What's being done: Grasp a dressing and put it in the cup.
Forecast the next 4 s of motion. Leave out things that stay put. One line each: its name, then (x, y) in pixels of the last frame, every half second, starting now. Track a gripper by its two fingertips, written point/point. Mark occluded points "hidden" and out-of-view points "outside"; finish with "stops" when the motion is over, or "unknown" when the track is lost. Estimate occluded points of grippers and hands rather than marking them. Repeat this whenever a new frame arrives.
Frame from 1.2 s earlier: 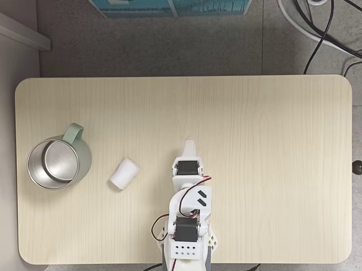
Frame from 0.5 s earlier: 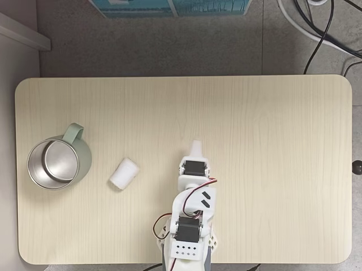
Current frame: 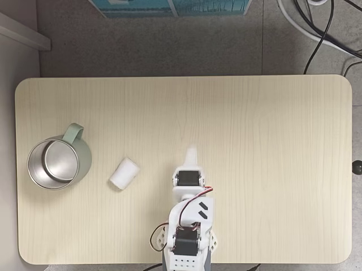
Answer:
white gauze roll: (124, 174) (124, 174) hidden hidden hidden hidden (120, 180) (90, 174) (56, 165)
white robot gripper: (192, 148)/(192, 144) (156, 164)/(153, 159) (136, 183)/(124, 168) (134, 182)/(122, 169) (131, 181)/(120, 169) (129, 180)/(118, 171) (127, 183)/(115, 174) (96, 177)/(83, 170) (63, 168)/(49, 162)

